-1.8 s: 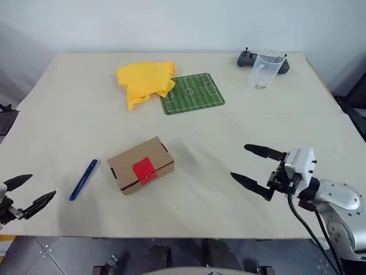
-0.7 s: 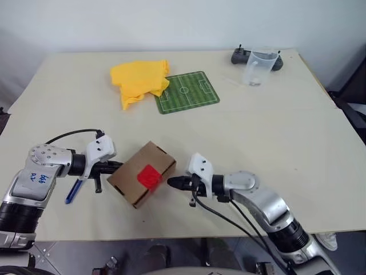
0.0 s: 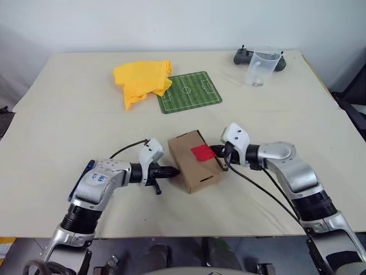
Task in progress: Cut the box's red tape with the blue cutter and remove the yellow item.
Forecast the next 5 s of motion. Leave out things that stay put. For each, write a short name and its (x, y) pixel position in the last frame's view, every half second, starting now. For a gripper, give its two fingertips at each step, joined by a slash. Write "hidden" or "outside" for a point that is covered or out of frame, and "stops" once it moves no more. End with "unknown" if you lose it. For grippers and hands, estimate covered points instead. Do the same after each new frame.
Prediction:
cardboard box with red tape: (196, 162) (197, 159) (200, 158) stops
blue cutter: (82, 180) (82, 180) (84, 180) (86, 179) (86, 179) (86, 179) (86, 179) (86, 179) (87, 177) (101, 176) (170, 199)
left gripper: (180, 171)/(180, 172) (136, 152)/(142, 160) (70, 157)/(84, 169) (7, 187)/(30, 199) (38, 180)/(61, 191) (68, 173)/(91, 182) (76, 174)/(95, 181) (71, 179)/(85, 184) (78, 180)/(86, 184) (95, 179)/(98, 183) (166, 194)/(166, 199)
right gripper: (209, 147)/(209, 150) (234, 136)/(230, 147) (241, 138)/(235, 164) (224, 157)/(222, 200) (220, 159)/(218, 201) (216, 161)/(214, 203) (214, 162)/(212, 204) (214, 162)/(212, 204) (214, 161)/(211, 203) (216, 160)/(213, 202) (247, 178)/(237, 213)

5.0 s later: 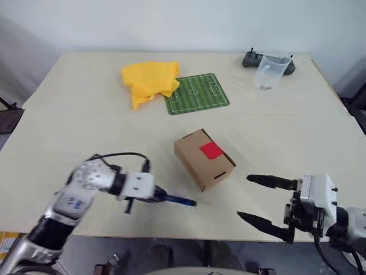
blue cutter: (170, 199) (189, 209) (193, 210) (194, 210) (194, 210) (195, 208) (199, 197) (202, 187) (211, 183) (216, 182) (217, 182)
left gripper: (166, 194)/(166, 199) (182, 206)/(182, 210) (184, 208)/(183, 211) (184, 208)/(184, 211) (184, 208)/(184, 211) (185, 206)/(184, 209) (190, 193)/(189, 198) (195, 181)/(193, 186) (205, 176)/(203, 183) (209, 176)/(207, 182) (210, 175)/(208, 182)
right gripper: (247, 178)/(237, 213) (224, 198)/(214, 231) (212, 207)/(211, 216) (203, 207)/(203, 211) (194, 206)/(194, 210) (190, 203)/(189, 208) (209, 192)/(204, 204) (228, 182)/(219, 200) (223, 181)/(214, 193) (221, 182)/(214, 191) (216, 179)/(212, 185)

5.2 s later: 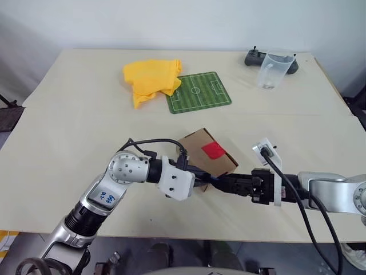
blue cutter: (217, 182) (218, 183) (224, 190) (238, 176) (249, 158) (255, 136) (250, 137) (245, 138) (240, 140) (239, 130) (236, 143)
left gripper: (210, 175)/(208, 182) (211, 176)/(209, 183) (201, 165)/(197, 188) (189, 157)/(187, 174) (192, 147)/(191, 156) (196, 140)/(196, 142) (198, 140)/(198, 142) stops
right gripper: (214, 177)/(211, 182) (212, 178)/(211, 182) (226, 186)/(225, 191) (239, 172)/(237, 178) (248, 154)/(246, 160) (253, 132)/(250, 137) (247, 133)/(246, 138) (242, 135)/(241, 139) (237, 137)/(236, 142) (236, 126)/(234, 131) (233, 140)/(232, 144)

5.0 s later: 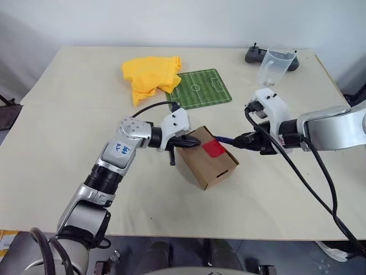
blue cutter: (236, 143) (240, 132) (233, 139) (237, 141) (238, 144) (243, 144) (257, 140) (281, 137) (297, 155) (308, 169) (312, 171)
left gripper: (200, 141)/(200, 143) (201, 142)/(201, 144) (200, 142)/(200, 144) (200, 143)/(200, 145) (201, 143)/(201, 145) (203, 144)/(203, 146) (207, 145)/(206, 148) (199, 150)/(199, 152) (179, 155)/(179, 157) (164, 159)/(164, 161) (182, 161)/(182, 163)
right gripper: (233, 140)/(232, 144) (238, 129)/(237, 133) (232, 137)/(230, 141) (235, 139)/(234, 143) (236, 142)/(235, 146) (242, 141)/(241, 145) (258, 138)/(257, 142) (283, 129)/(278, 136) (304, 138)/(291, 149) (297, 148)/(284, 163) (232, 159)/(232, 162)

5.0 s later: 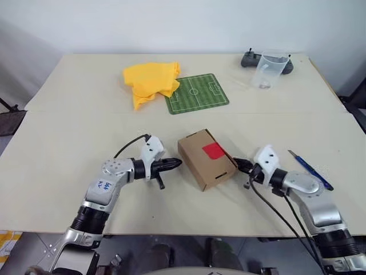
cardboard box with red tape: (207, 159) (201, 164) (198, 170) (198, 170) (198, 170) (198, 169) (199, 169) (205, 169) stops
left gripper: (182, 161)/(182, 163) (182, 170)/(182, 171) (180, 171)/(180, 173) (191, 157)/(191, 159) (198, 162)/(197, 164) (201, 163)/(201, 165) (204, 165)/(204, 167) stops
right gripper: (232, 159)/(232, 162) (222, 182)/(221, 185) (222, 183)/(219, 188) (237, 157)/(224, 167) (233, 160)/(216, 168) (236, 161)/(218, 168) (238, 160)/(221, 168) (249, 161)/(233, 170) (263, 152)/(245, 159) (236, 158)/(236, 161) (219, 171)/(219, 174)

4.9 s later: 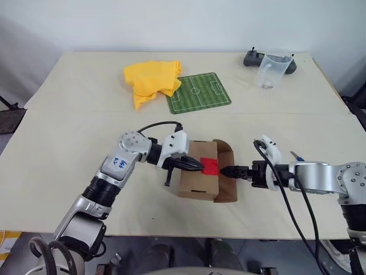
cardboard box with red tape: (208, 170) (208, 170) (218, 164) (227, 158) (227, 156) (227, 155) (225, 150) (229, 154) (230, 155) (229, 156) (226, 163)
blue cutter: (313, 172) (313, 172) (316, 174) (321, 178) (325, 181) (326, 181) (322, 177) (318, 174) (317, 174) (317, 174) (321, 176)
left gripper: (205, 167)/(204, 169) (205, 167)/(205, 169) (204, 159)/(204, 161) (203, 157)/(203, 159) (198, 165)/(198, 167) (195, 169)/(194, 172) (189, 163)/(188, 164) (207, 152)/(206, 154) (214, 153)/(213, 156) (213, 158)/(213, 160) (184, 170)/(182, 172)
right gripper: (220, 170)/(220, 172) (218, 176)/(218, 179) (231, 169)/(231, 171) (240, 159)/(240, 161) (240, 152)/(240, 154) (240, 149)/(240, 151) (242, 143)/(242, 145) (246, 145)/(247, 147) (247, 147)/(248, 149) (248, 147)/(248, 150) (258, 156)/(259, 158)

